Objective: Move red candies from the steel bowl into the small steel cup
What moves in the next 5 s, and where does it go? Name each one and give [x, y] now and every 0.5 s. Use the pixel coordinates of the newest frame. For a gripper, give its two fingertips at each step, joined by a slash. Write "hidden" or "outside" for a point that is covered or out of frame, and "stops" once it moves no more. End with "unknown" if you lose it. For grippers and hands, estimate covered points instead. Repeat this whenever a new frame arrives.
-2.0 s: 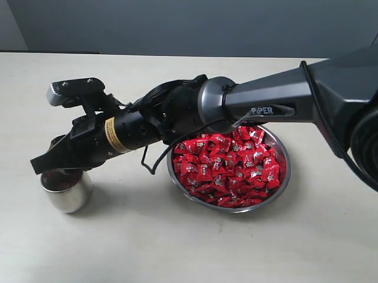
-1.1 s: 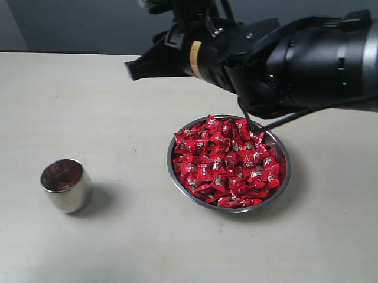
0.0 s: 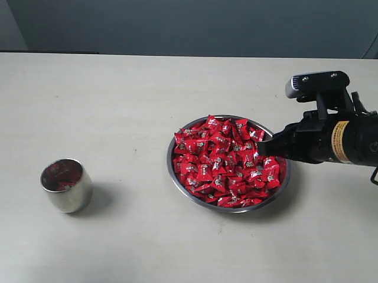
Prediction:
robot's right gripper: [277, 139]/[278, 138] [244, 161]/[245, 161] [234, 161]/[249, 152] [232, 162]/[247, 153] [235, 163]/[250, 155] [234, 176]/[249, 168] [234, 181]/[249, 173] [233, 189]/[248, 182] [234, 189]/[248, 182] [232, 185]/[246, 178] [231, 192]/[245, 185]

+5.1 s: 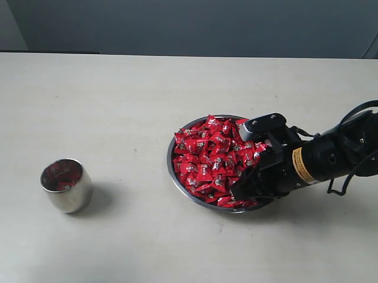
red wrapped candy: [237, 186] [236, 185] [234, 177] [242, 165] [253, 127] [280, 119] [291, 124] [208, 103] [128, 113] [58, 147] [56, 169]
robot's right gripper: [232, 192]/[246, 185] [240, 191]/[242, 189] [242, 179]/[244, 178] [244, 162]/[245, 162] [252, 128]/[252, 128] [292, 116]/[292, 115] [303, 120]/[304, 120] [214, 96]/[215, 96] [121, 113]/[122, 113] [60, 146]/[60, 146] [58, 169]/[58, 168]

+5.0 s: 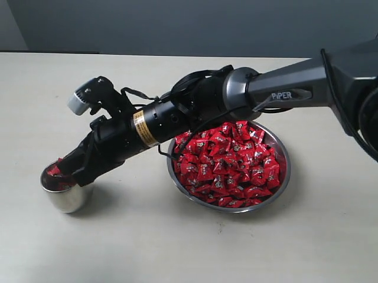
red wrapped candy: [56, 169] [54, 169] [53, 169] [51, 169] [55, 173] [59, 177] [62, 177] stops
robot's right gripper: [58, 169]/[58, 168] [52, 165]/[53, 165] [49, 170]/[49, 170] [52, 168]/[52, 168] [47, 178]/[61, 167] [51, 175]/[65, 164] [46, 164]/[60, 152] outside outside [374, 39]/[375, 39] [366, 118]/[366, 118]

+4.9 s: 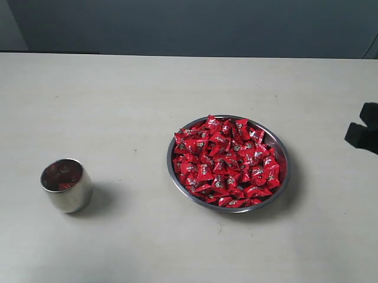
robot's right gripper: [371, 108]/[371, 108] [322, 134]/[322, 134] [264, 133]/[264, 133] [231, 130]/[237, 127] [223, 150]/[238, 145] [210, 157]/[224, 151] [216, 122]/[231, 115] [247, 79]/[266, 76] [270, 82]/[273, 82] [353, 53]/[354, 53] [287, 118]/[287, 118]

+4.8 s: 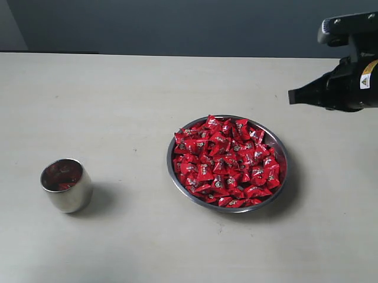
red wrapped candy: [231, 161] [231, 161] [231, 161] hidden hidden hidden hidden hidden hidden hidden [215, 103]
robot's right gripper: [318, 95]/[318, 94] [264, 124]/[264, 124] [240, 143]/[254, 135] [223, 169]/[236, 159] [222, 168]/[233, 158] [227, 174]/[237, 164] [228, 170]/[234, 165] [231, 139]/[238, 134] [244, 136]/[253, 132] [250, 138]/[259, 134] [222, 117]/[231, 113]

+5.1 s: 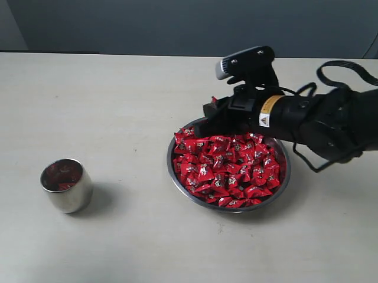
red wrapped candy: [215, 103] [146, 110] [105, 123] [83, 139] [63, 156] [48, 166] [44, 157] [55, 169] [70, 178] stops
robot's right gripper: [202, 111]/[210, 108] [131, 119]/[137, 115] [90, 136]/[96, 130] [55, 153]/[62, 147] [44, 171]/[52, 165] [29, 176]/[37, 169] [32, 168]/[40, 162] [35, 166]/[48, 158] [41, 139]/[55, 133] [101, 51]/[114, 51] [189, 32]/[194, 31]

